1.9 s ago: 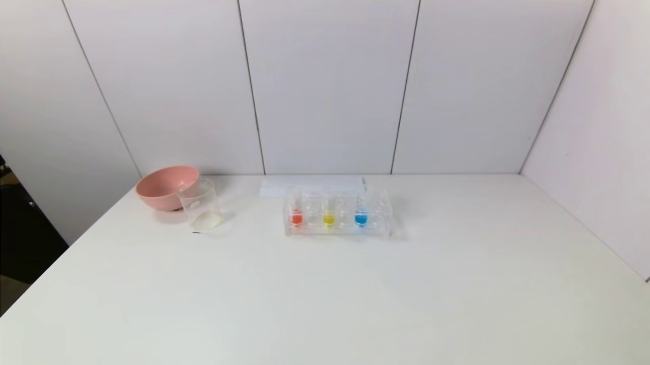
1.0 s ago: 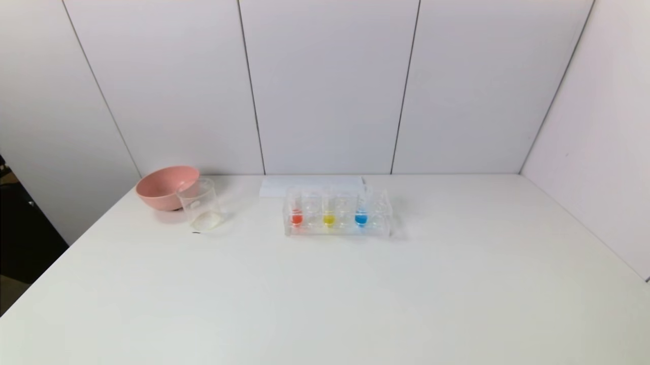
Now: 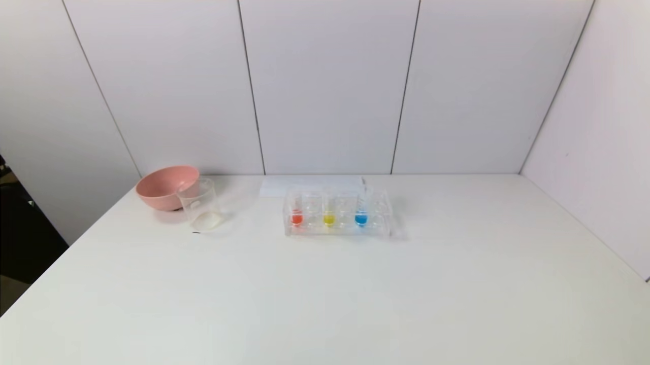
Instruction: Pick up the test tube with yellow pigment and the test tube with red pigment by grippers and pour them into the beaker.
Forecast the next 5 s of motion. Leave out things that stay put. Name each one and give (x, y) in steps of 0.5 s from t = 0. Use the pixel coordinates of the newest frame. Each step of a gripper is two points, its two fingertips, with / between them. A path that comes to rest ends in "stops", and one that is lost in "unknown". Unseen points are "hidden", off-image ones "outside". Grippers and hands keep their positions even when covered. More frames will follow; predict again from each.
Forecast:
robot's left gripper: outside outside/(30, 322) (41, 244)/(102, 252) (118, 204)/(169, 211) (167, 197)/(212, 204) (209, 188)/(251, 197) (234, 198)/(275, 208) (252, 200)/(293, 209) (263, 202)/(302, 211) (272, 195)/(310, 203) (273, 195)/(312, 201)

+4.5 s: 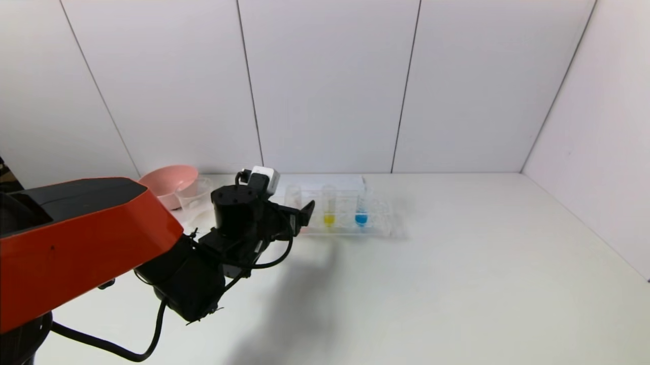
test tube with red pigment: (296, 208) (296, 208) (296, 208) (296, 208) (295, 208) (295, 207) (294, 203) (292, 195) (287, 178) (257, 167) (226, 155)
robot's left gripper: (272, 196)/(311, 203) (273, 196)/(312, 202) (275, 196)/(313, 202) (279, 197)/(311, 202) (291, 199)/(300, 200) (290, 199)/(299, 200) (290, 193)/(299, 195) (288, 185)/(298, 187) (284, 169)/(294, 170) (274, 152)/(285, 153) (233, 144)/(245, 145)

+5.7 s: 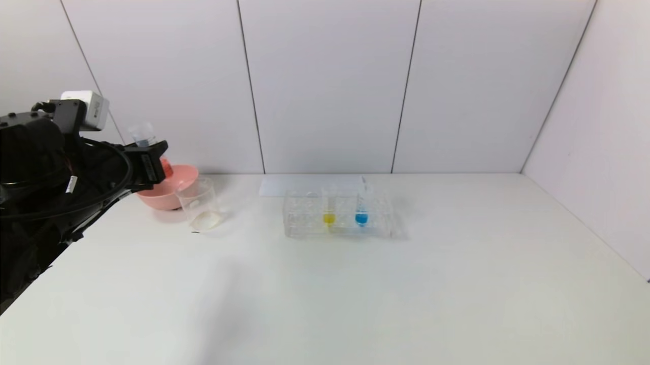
test tube with red pigment: (154, 151) (126, 154) (124, 156) (125, 158) (129, 161) (135, 167) (136, 171) (134, 174) (135, 177) (133, 172) (130, 174)
robot's left gripper: (153, 145)/(166, 145) (121, 147)/(134, 146) (110, 152)/(123, 151) (115, 155)/(127, 154) (123, 153)/(134, 152) (132, 158)/(143, 158) (133, 162)/(143, 164) (134, 165)/(143, 169) (136, 169)/(144, 174) (135, 165)/(143, 170) (131, 163)/(140, 169)

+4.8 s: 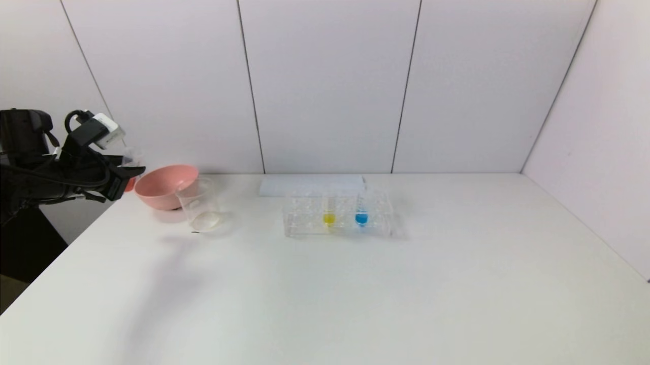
test tube with red pigment: (130, 170) (131, 180) (129, 181) (127, 184) (126, 180) (129, 177) (135, 179) (139, 181) (144, 182) (150, 182) (156, 180)
robot's left gripper: (133, 162)/(142, 168) (133, 174)/(140, 180) (134, 175)/(139, 182) (135, 177)/(140, 185) (134, 173)/(137, 181) (137, 171)/(139, 180) (144, 174)/(145, 183) (151, 176)/(152, 185) (152, 178)/(152, 187) (157, 178)/(157, 187) (161, 177)/(161, 186)

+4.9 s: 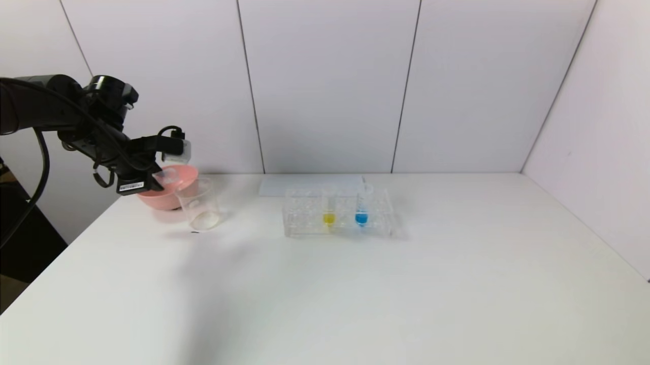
test tube with red pigment: (155, 180) (157, 180) (161, 180) (162, 180) (166, 178) (167, 179) (168, 180) stops

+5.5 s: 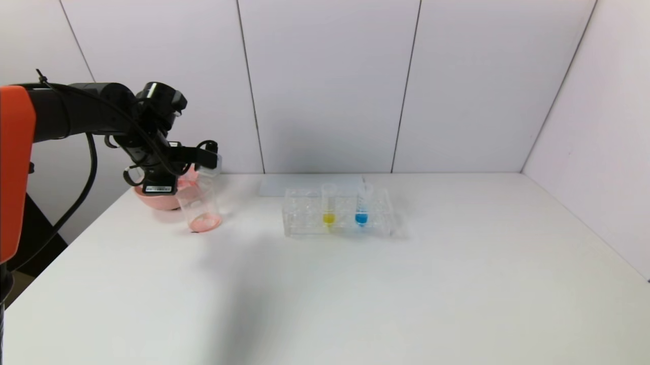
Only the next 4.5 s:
test tube with red pigment: (175, 176) (172, 175) (169, 174) (169, 173) (170, 173) (170, 173) (169, 173) (155, 160) (138, 142) (121, 125)
robot's left gripper: (175, 177)/(174, 187) (169, 174)/(168, 183) (165, 174)/(163, 183) (164, 173)/(163, 183) (165, 173)/(164, 183) (166, 173)/(164, 182) (163, 173)/(160, 182) (156, 165)/(155, 175) (132, 132)/(138, 141) (126, 115)/(137, 119)

